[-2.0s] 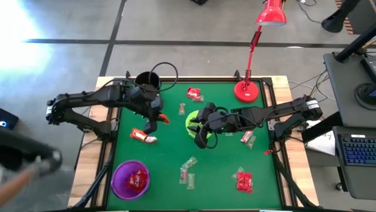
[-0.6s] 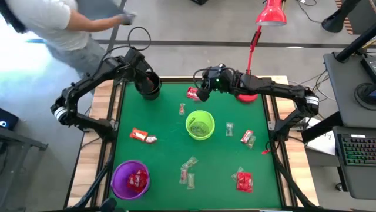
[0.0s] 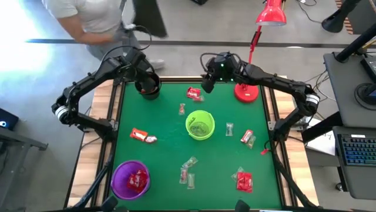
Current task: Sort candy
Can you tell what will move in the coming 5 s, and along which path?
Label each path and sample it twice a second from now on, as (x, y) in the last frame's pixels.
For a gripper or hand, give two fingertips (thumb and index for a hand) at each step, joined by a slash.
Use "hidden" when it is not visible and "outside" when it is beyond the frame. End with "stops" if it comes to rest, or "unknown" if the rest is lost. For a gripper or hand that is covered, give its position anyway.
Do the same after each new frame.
pink candy in clear wrapper: (198, 99) (198, 99) (198, 99) (198, 99) (198, 99) (198, 99) (197, 98) (196, 96) (199, 95) (199, 101) (198, 112)
hand on the right: (126, 27)/(133, 28) (207, 6)/(212, 8) (208, 3)/(211, 6) (190, 6)/(190, 10) (171, 8)/(169, 14) outside (62, 8)/(58, 14) (5, 39)/(1, 45) outside outside outside
robot's right gripper: (201, 75)/(204, 71) (198, 63)/(201, 59) (197, 70)/(199, 64) (197, 88)/(198, 82) (200, 96)/(201, 91) (200, 101)/(200, 96) (200, 100)/(200, 97) (201, 97)/(201, 97) (203, 95)/(203, 95) (203, 102)/(203, 102) (201, 114)/(201, 114)

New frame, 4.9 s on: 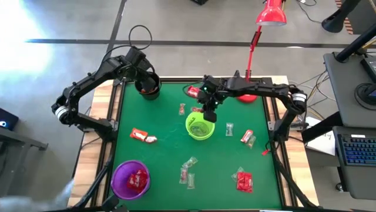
pink candy in clear wrapper: (197, 110) (198, 120) stops
white and orange wrapped candy: (150, 140) (150, 140) (150, 140) (150, 140) (150, 140) (150, 140) (150, 140) (150, 140) (150, 140) (153, 130) (155, 121)
robot's left gripper: (146, 75)/(150, 79) (146, 75)/(150, 79) (146, 76)/(149, 80) (148, 87)/(150, 91) (149, 108)/(149, 113) (151, 125)/(151, 130) (151, 134)/(151, 138) (150, 139)/(151, 143) (150, 137)/(151, 142) (152, 138)/(153, 142) (153, 139)/(153, 139)
robot's right gripper: (201, 112)/(201, 112) (202, 122)/(202, 122) (203, 127)/(203, 124) (210, 131)/(211, 127) (210, 131)/(211, 127) (213, 134)/(214, 130) stops

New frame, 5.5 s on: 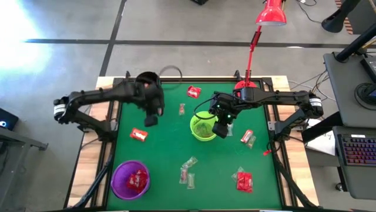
white and orange wrapped candy: (157, 111) (151, 84) stops
robot's left gripper: (158, 112)/(158, 112) (145, 80)/(146, 80) (141, 75)/(143, 77) (145, 76)/(148, 79) (145, 84)/(147, 88) (142, 90)/(144, 94) stops
robot's right gripper: (214, 131)/(216, 127) (214, 131)/(216, 127) (214, 129)/(216, 125) (224, 131)/(226, 127) (234, 139)/(237, 135) (232, 135)/(237, 132) (229, 130)/(233, 129) (231, 127)/(235, 127) (229, 128)/(234, 128) (227, 129)/(232, 129) (230, 129)/(231, 128)

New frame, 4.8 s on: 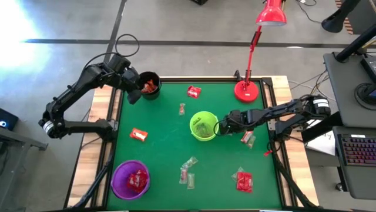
pale candy in clear wrapper: (230, 129) (228, 124) (226, 120) (218, 120) (209, 121) (205, 121) (203, 122) (202, 127) (202, 127) hidden hidden
robot's left gripper: (139, 89)/(141, 92) (139, 89)/(141, 92) (140, 87)/(142, 91) (141, 85)/(144, 89) (144, 88)/(146, 91) (143, 92)/(145, 95) (143, 92)/(145, 95) (148, 101)/(150, 104) (151, 110)/(153, 114) (155, 117)/(157, 122) (157, 118)/(158, 122)
robot's right gripper: (228, 129)/(232, 129) (230, 127)/(230, 127) (226, 121)/(226, 121) (221, 114)/(221, 114) (209, 119)/(209, 119) (204, 122)/(204, 121) (202, 122)/(203, 120) (202, 121)/(203, 118) (203, 134)/(204, 131) (201, 145)/(201, 141) (192, 155)/(191, 151)

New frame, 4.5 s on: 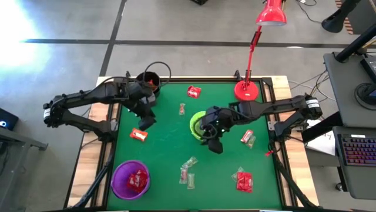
robot's right gripper: (201, 145)/(201, 141) (192, 155)/(191, 151) (191, 163)/(190, 160) (190, 166)/(189, 162) (191, 168)/(188, 163) (192, 167)/(189, 161) (193, 167)/(191, 161) (192, 164)/(192, 164) (193, 145)/(193, 145) (198, 132)/(198, 132) (204, 122)/(204, 122)

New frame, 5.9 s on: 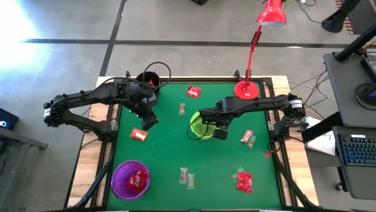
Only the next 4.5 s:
robot's left gripper: (157, 118)/(158, 122) (153, 122)/(154, 126) (151, 123)/(152, 127) (146, 122)/(146, 127) (143, 121)/(143, 126) (143, 121)/(143, 126) (143, 120)/(143, 124) (145, 117)/(146, 122) stops
robot's right gripper: (222, 123)/(223, 120) (231, 122)/(233, 119) (234, 129)/(237, 126) (239, 146)/(243, 144) (244, 158)/(247, 156) (241, 159)/(246, 155) (241, 175)/(249, 173) (247, 183)/(254, 182) (247, 182)/(254, 181) (245, 182)/(249, 181)

